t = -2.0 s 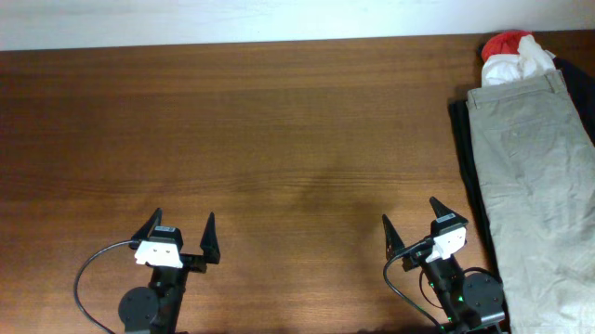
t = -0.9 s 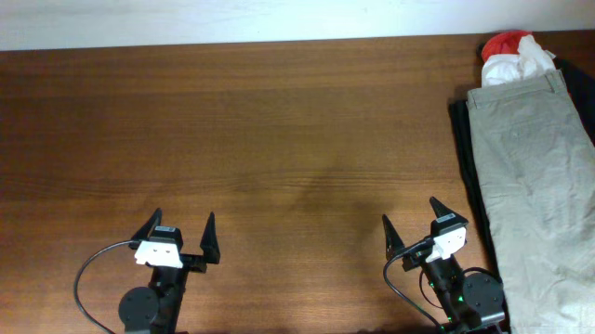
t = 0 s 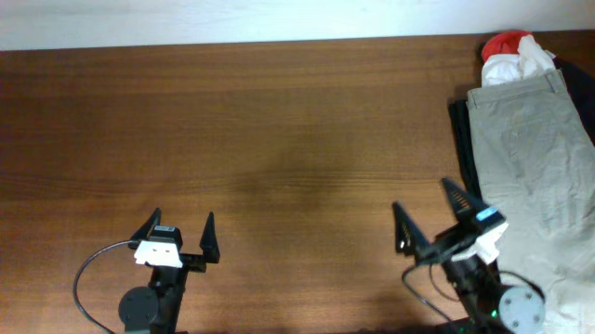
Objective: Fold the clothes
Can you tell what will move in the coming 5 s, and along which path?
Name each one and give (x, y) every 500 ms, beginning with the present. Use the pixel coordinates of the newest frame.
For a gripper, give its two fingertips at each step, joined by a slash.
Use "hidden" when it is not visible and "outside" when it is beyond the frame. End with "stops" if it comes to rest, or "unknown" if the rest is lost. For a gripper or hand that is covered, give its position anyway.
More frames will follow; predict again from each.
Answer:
khaki shorts: (545, 206) (545, 206) (545, 206) (545, 206) (545, 206) (545, 206) (545, 206) (545, 206) (549, 204) (523, 196) (393, 183)
right gripper: (395, 202)/(444, 178) (418, 88)/(470, 83) (449, 106)/(495, 95) (462, 114)/(502, 99) (465, 116)/(504, 100) (469, 114)/(508, 100) (481, 109)/(515, 98) (488, 106)/(505, 101) (501, 101)/(507, 99) (467, 90)/(473, 88) (324, 95)/(336, 87)

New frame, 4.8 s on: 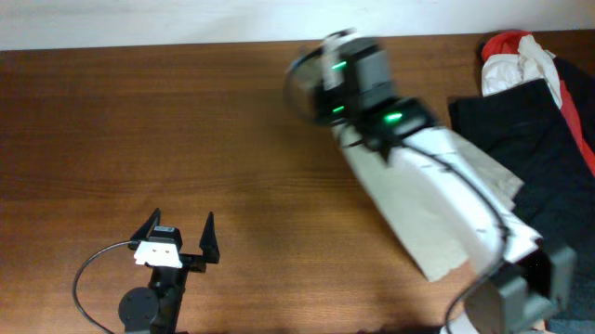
khaki shorts: (423, 178) (348, 190) (303, 198) (303, 198) (311, 189) (318, 180) stops
left gripper: (158, 208)/(212, 212) (158, 208)/(212, 212) (158, 208)/(212, 212) (158, 208)/(212, 212) (158, 208)/(212, 212) (158, 208)/(212, 212) (158, 208)/(212, 212) (163, 184)/(215, 194) (173, 148)/(221, 165) (176, 138)/(210, 159) (187, 147)/(216, 170)
right gripper: (318, 82)/(324, 79) (333, 115)/(354, 100) (353, 150)/(378, 130) (380, 185)/(394, 173) (403, 184)/(410, 177) (429, 153)/(438, 146) (461, 117)/(484, 102) (468, 109)/(493, 93) stops

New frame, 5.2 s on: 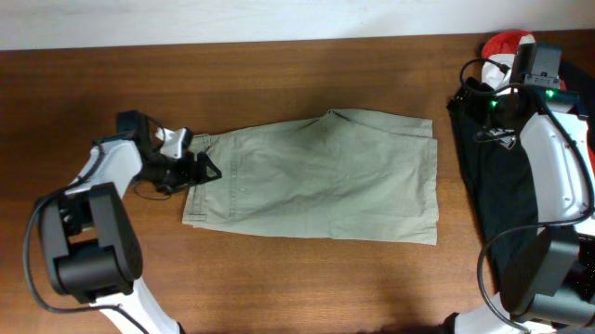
khaki shorts: (318, 180) (278, 188) (247, 168) (281, 176) (309, 180) (316, 180) (317, 179) (317, 179) (317, 179) (317, 179) (323, 178)
left gripper: (193, 151)/(221, 175) (167, 180)/(171, 186) (175, 135)/(178, 139) (258, 146)/(263, 149) (315, 166)/(320, 169) (337, 163)/(345, 177) (348, 155)/(355, 179) (352, 147)/(351, 175) (356, 139)/(348, 172) (249, 135)/(263, 160) (272, 154)/(278, 160)

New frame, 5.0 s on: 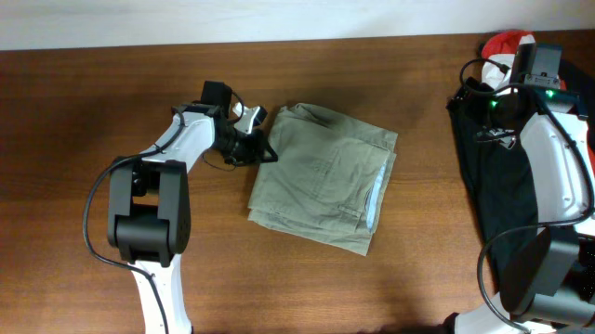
khaki shorts: (323, 178) (237, 145) (139, 109) (126, 91) stops
left gripper: (272, 154)/(278, 160) (202, 149)/(207, 154) (123, 144)/(127, 149) (114, 120)/(118, 125) (125, 114)/(130, 119) (119, 122)/(136, 136) (113, 137)/(144, 157) (120, 163)/(160, 174) (127, 188)/(177, 191) (134, 210)/(191, 205) (138, 213)/(192, 207)

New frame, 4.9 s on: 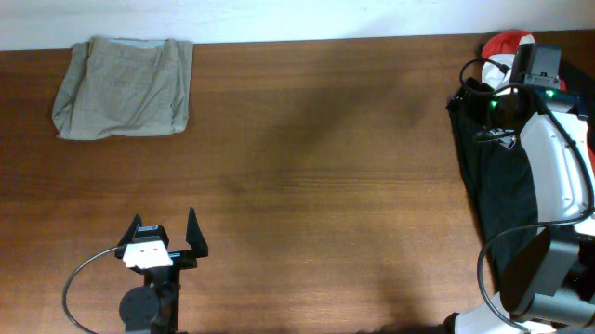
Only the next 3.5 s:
right gripper: (468, 109)/(493, 93) (468, 109)/(493, 93) (461, 107)/(495, 84) (457, 146)/(511, 140) (412, 201)/(462, 197) (406, 205)/(460, 196) stops

